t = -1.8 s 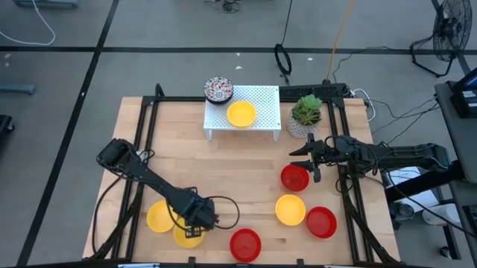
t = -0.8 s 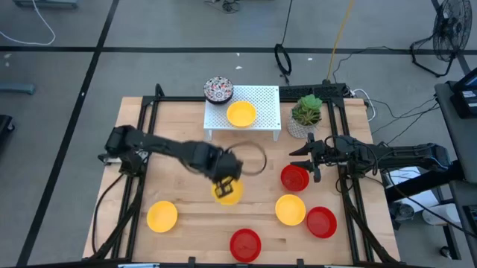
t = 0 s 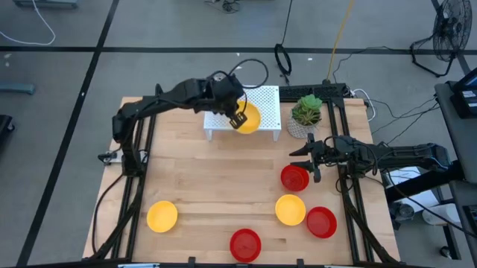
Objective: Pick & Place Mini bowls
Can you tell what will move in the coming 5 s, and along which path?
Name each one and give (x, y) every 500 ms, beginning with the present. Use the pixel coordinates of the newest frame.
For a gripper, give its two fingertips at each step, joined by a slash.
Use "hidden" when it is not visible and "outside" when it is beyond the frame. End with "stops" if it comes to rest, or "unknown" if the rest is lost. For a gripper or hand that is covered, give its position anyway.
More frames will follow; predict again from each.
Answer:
yellow mini bowl: (162, 217) (162, 217) (162, 217) (162, 217) (162, 217) (162, 217) (162, 217) (162, 217) (162, 217) (162, 217) (196, 196)
robot's left gripper: (237, 106)/(237, 106) (234, 99)/(234, 99) (234, 100)/(235, 101) (234, 100)/(234, 101) (233, 101)/(233, 101) (231, 97)/(236, 101) (213, 133)/(221, 140) (187, 203)/(196, 210) (168, 225)/(177, 230) (174, 223)/(177, 225) (195, 215)/(195, 215)

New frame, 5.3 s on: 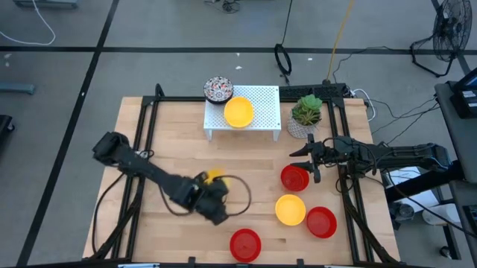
yellow mini bowl: (215, 183) (224, 149) (233, 114) (237, 104) (237, 109) stops
red mini bowl: (294, 177) (294, 177) (294, 177) (294, 177) (294, 177) (294, 177) (294, 177) (294, 177) (297, 176) (296, 165) (286, 139)
robot's left gripper: (223, 197)/(223, 197) (246, 138)/(246, 139) (244, 111)/(244, 111) (244, 122)/(245, 122) (244, 119)/(245, 121) (244, 121)/(249, 131) (246, 148)/(251, 160) (245, 164)/(249, 177) (245, 170)/(248, 182) stops
robot's right gripper: (291, 163)/(290, 155) (291, 163)/(290, 155) (291, 163)/(290, 155) (291, 163)/(290, 155) (290, 163)/(290, 155) (291, 162)/(290, 155) (301, 180)/(299, 173) (303, 196)/(300, 189) (301, 192)/(299, 186) (294, 186)/(294, 186) (281, 145)/(281, 145)

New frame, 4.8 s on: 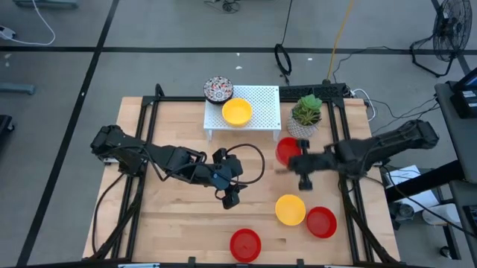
red mini bowl: (290, 151) (281, 121) (274, 101) (272, 98) stops
red mini bowl: (245, 246) (245, 246) (245, 246) (245, 246) (245, 246) (245, 246) (245, 246) (244, 245) (245, 236) (252, 211) (257, 184)
robot's left gripper: (244, 173)/(248, 186) (244, 177)/(247, 190) (244, 181)/(246, 194) (243, 181)/(245, 194) (243, 182)/(244, 195) (239, 196)/(243, 207) (234, 221)/(240, 231) (232, 227)/(238, 237) (237, 228)/(237, 228) (250, 196)/(250, 197) (253, 173)/(253, 173)
robot's right gripper: (286, 166)/(286, 165) (273, 127)/(273, 127) (263, 111)/(263, 111) (259, 103)/(260, 100) (267, 117)/(269, 109) (289, 168)/(287, 159) (291, 188)/(287, 180) (292, 191)/(288, 182) (292, 191)/(288, 182) (291, 199)/(285, 191) (275, 195)/(271, 188)

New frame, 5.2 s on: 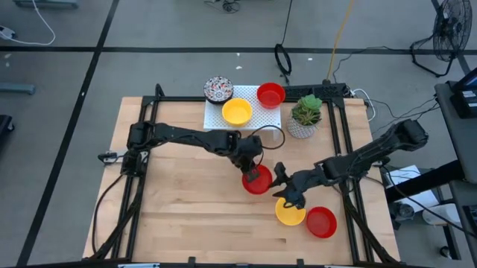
red mini bowl: (257, 179) (256, 177) (259, 176) (263, 172) (277, 160) (284, 126) (278, 94) (273, 87) (270, 91) (268, 94) (267, 96)
robot's left gripper: (253, 169)/(253, 169) (252, 167)/(252, 167) (252, 166)/(252, 166) (250, 167)/(254, 171) (261, 150)/(265, 158) (255, 142)/(258, 153) (245, 151)/(247, 163) (241, 154)/(245, 167) stops
robot's right gripper: (272, 195)/(267, 188) (265, 189)/(261, 182) (263, 186)/(263, 186) (265, 185)/(265, 185) (280, 182)/(280, 182) (281, 143)/(281, 143) (272, 100)/(272, 100) (267, 97)/(267, 97) (262, 104)/(262, 103) (261, 104)/(263, 99) (277, 128)/(277, 119)

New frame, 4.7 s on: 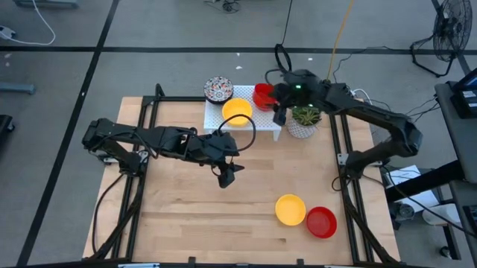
red mini bowl: (321, 223) (321, 223) (321, 223) (321, 223) (321, 223) (311, 198) (293, 157) (276, 116) (265, 89) stops
robot's left gripper: (241, 154)/(245, 167) (242, 154)/(246, 166) (240, 164)/(244, 176) (237, 171)/(242, 184) (237, 172)/(242, 184) (237, 172)/(241, 184) (237, 171)/(241, 184) (233, 171)/(237, 185) stops
robot's right gripper: (264, 103)/(266, 95) (290, 157)/(289, 148) (319, 194)/(317, 186) (314, 209)/(312, 201) (313, 213)/(311, 208) (315, 205)/(315, 205) (301, 166)/(301, 166) (281, 101)/(281, 101) (271, 78)/(271, 78) (271, 80)/(271, 80) (273, 75)/(273, 75)

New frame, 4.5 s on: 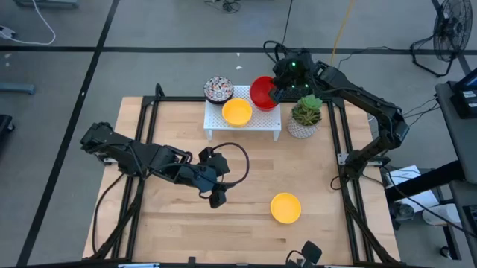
yellow mini bowl: (285, 208) (285, 208) (285, 208) (285, 208) (285, 208) (285, 208) (285, 208) (285, 208) (285, 208) (285, 207) (277, 194)
robot's left gripper: (232, 171)/(235, 184) (231, 171)/(235, 185) (231, 171)/(235, 185) (232, 171)/(235, 185) (232, 171)/(235, 185) (232, 171)/(236, 185) (245, 176)/(249, 187) (244, 190)/(248, 201) (242, 201)/(245, 213) (241, 202)/(245, 214) (240, 207)/(243, 220)
robot's right gripper: (271, 80)/(271, 80) (273, 75)/(273, 75) (278, 77)/(278, 77) (276, 81)/(276, 81) (274, 80)/(277, 77) (275, 103)/(277, 98) (297, 164)/(297, 157) (289, 203)/(286, 193) (283, 198)/(281, 188) (281, 195)/(281, 190) (272, 187)/(272, 187)

